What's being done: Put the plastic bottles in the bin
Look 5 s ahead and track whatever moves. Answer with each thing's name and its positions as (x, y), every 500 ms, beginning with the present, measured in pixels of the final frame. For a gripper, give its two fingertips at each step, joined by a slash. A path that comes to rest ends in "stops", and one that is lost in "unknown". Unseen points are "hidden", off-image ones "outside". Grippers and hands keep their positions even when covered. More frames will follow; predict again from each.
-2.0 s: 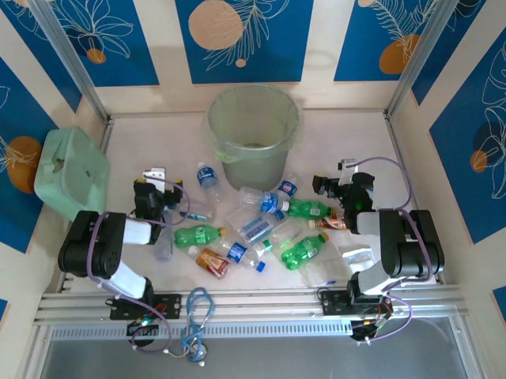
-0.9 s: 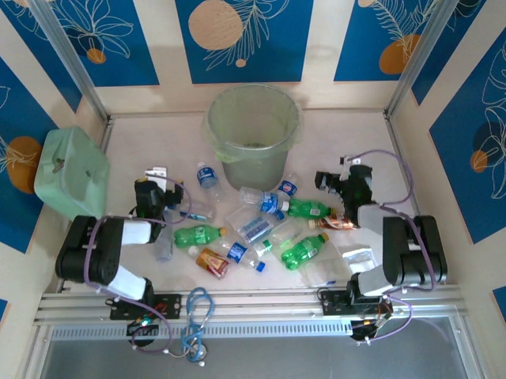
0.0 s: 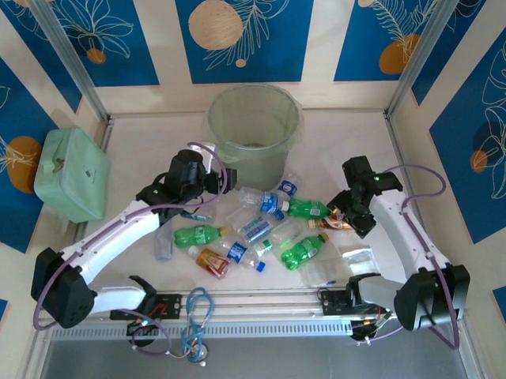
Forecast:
brown coffee bottle: (333, 222) (333, 222) (334, 221) (334, 221) (337, 214) (319, 192) (295, 166) (283, 152) (277, 147) (272, 141) (262, 126)
robot's left gripper: (207, 166)/(231, 170) (211, 168)/(235, 173) (212, 168)/(235, 173) (212, 170)/(235, 174) (212, 168)/(234, 173) (218, 151)/(241, 156) (255, 165)/(270, 174) (263, 170)/(273, 177) (266, 172)/(270, 176) (255, 163)/(261, 166) (241, 109)/(251, 111)
robot's right gripper: (343, 211)/(362, 229) (347, 211)/(361, 231) (349, 209)/(361, 229) (350, 212)/(360, 229) (354, 207)/(363, 221) (351, 165)/(361, 179) (304, 133)/(314, 143) (290, 129)/(299, 139) (287, 128)/(296, 138) (305, 121)/(322, 139) (321, 140)/(338, 161)

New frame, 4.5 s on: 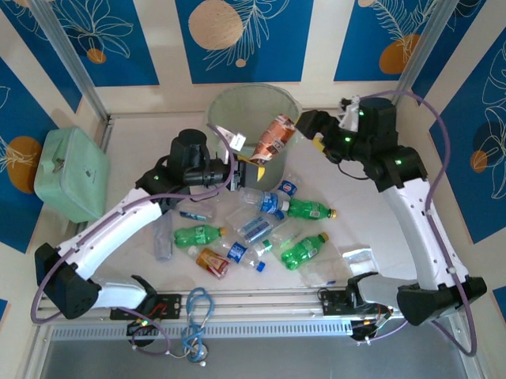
brown coffee bottle: (272, 141) (262, 125) (251, 108) hidden hidden hidden hidden hidden hidden hidden hidden
clear unlabeled bottle with white cap: (164, 235) (164, 235) (164, 235) (164, 235) (164, 235) (164, 235) (164, 235) (165, 234) (167, 234) (165, 197) (191, 137)
robot's left gripper: (256, 165)/(262, 168) (241, 109)/(251, 112) (236, 125)/(246, 126) (231, 126)/(248, 129) (208, 120)/(229, 123) (149, 187)/(170, 181) (148, 218)/(168, 211) (150, 220)/(168, 213) (154, 220)/(168, 214) (150, 196)/(163, 189) (171, 125)/(178, 115)
robot's right gripper: (301, 121)/(318, 139) (321, 140)/(338, 160) (324, 150)/(340, 171) (324, 154)/(339, 176) (323, 158)/(338, 179) (308, 164)/(326, 183) (293, 175)/(312, 191) (292, 176)/(312, 192) (291, 176)/(311, 192) (277, 167)/(298, 179) (238, 154)/(260, 159)

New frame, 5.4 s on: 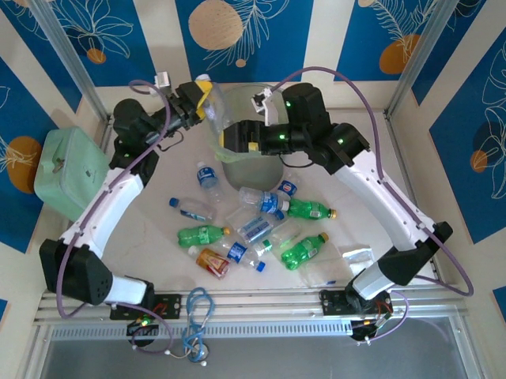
clear unlabeled bottle with white cap: (217, 113) (238, 112) (244, 112) (245, 111) (247, 111) (265, 97) (263, 115) (254, 147) hidden hidden hidden
robot's left gripper: (211, 94)/(209, 84) (233, 92)/(230, 83) (239, 91)/(235, 82) (242, 92)/(238, 82) (245, 92)/(239, 72) (195, 102)/(209, 88) (167, 159)/(189, 145) (161, 177)/(181, 163) (160, 203)/(177, 189) (163, 212)/(174, 197) (166, 211)/(175, 197)
robot's right gripper: (225, 135)/(247, 139) (229, 128)/(250, 132) (234, 126)/(250, 130) (237, 125)/(250, 129) (240, 123)/(252, 127) (259, 108)/(273, 112) (258, 113)/(276, 117) (257, 112)/(279, 117) (242, 149)/(265, 149) (232, 179)/(254, 177) (225, 184)/(248, 181)

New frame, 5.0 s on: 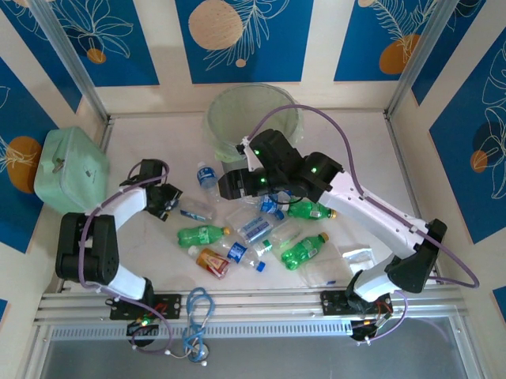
blue-capped bottle with red flower label: (194, 209) (194, 209) (195, 196) (199, 170) (204, 149) (222, 134) (236, 145) (241, 149) (248, 140) (263, 111) (265, 109)
robot's left gripper: (166, 211)/(175, 197) (169, 208)/(176, 196) (171, 206)/(176, 199) (171, 178)/(176, 171) (185, 120)/(187, 115) (215, 97)/(213, 93) (231, 110)/(232, 107) (234, 115)/(235, 112) (228, 118)/(236, 107) (194, 118)/(211, 106) (171, 147)/(192, 130)
robot's right gripper: (225, 184)/(248, 181) (224, 186)/(246, 183) (224, 185)/(246, 183) (223, 180)/(246, 177) (227, 162)/(251, 161) (236, 148)/(260, 150) (229, 139)/(259, 135) (229, 145)/(252, 140) (233, 144)/(250, 139) (253, 110)/(270, 111) (261, 97)/(277, 100)

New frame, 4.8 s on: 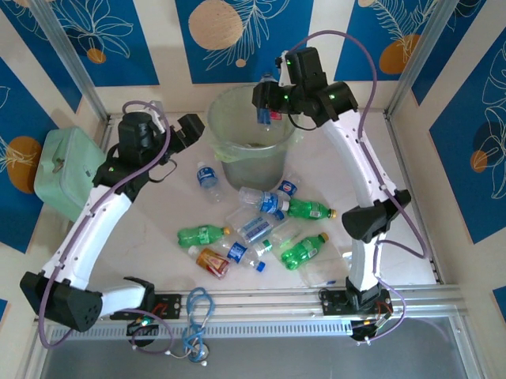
blue-capped bottle with red flower label: (269, 101) (258, 124) (254, 141) stops
small blue-label bottle with white cap: (209, 182) (209, 182) (209, 182) (209, 182) (206, 186) (204, 189) (198, 178) (201, 132) (216, 109) (228, 106) (234, 106)
robot's left gripper: (174, 136)/(196, 121) (177, 170)/(197, 154) (186, 184)/(204, 167) (195, 183)/(210, 167) (193, 184)/(209, 171) (194, 185)/(207, 176) (189, 181)/(201, 171) (183, 124)/(191, 112) (211, 92)/(209, 82) (232, 93)/(228, 84) (237, 93)/(232, 84)
robot's right gripper: (261, 95)/(278, 99) (254, 102)/(275, 107) (249, 103)/(272, 108) (251, 129)/(276, 131) (255, 142)/(279, 145) (259, 146)/(284, 150) (257, 149)/(281, 152) (243, 133)/(266, 137) (237, 123)/(260, 129) (229, 118)/(249, 124) (228, 120)/(246, 126)

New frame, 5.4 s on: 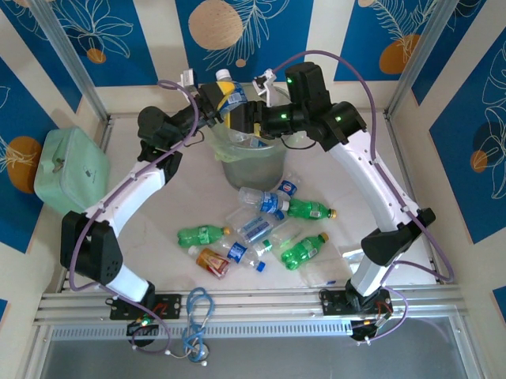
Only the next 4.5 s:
small blue-label bottle with white cap: (235, 106) (242, 102) (249, 98) (256, 95) (257, 114) (258, 133) hidden hidden hidden hidden
robot's left gripper: (238, 92)/(233, 83) (239, 95)/(234, 82) (221, 106)/(229, 92) (198, 137)/(214, 123) (189, 173)/(207, 160) (180, 191)/(200, 178) (198, 199)/(213, 187) (226, 200)/(237, 185) (235, 201)/(244, 186) (242, 198)/(251, 186)
robot's right gripper: (229, 120)/(244, 125) (230, 120)/(243, 125) (241, 118)/(255, 122) (253, 108)/(268, 113) (254, 117)/(269, 122) (253, 116)/(273, 121) (261, 113)/(283, 119) (301, 153)/(321, 163) (306, 153)/(324, 165) (306, 152)/(324, 165)

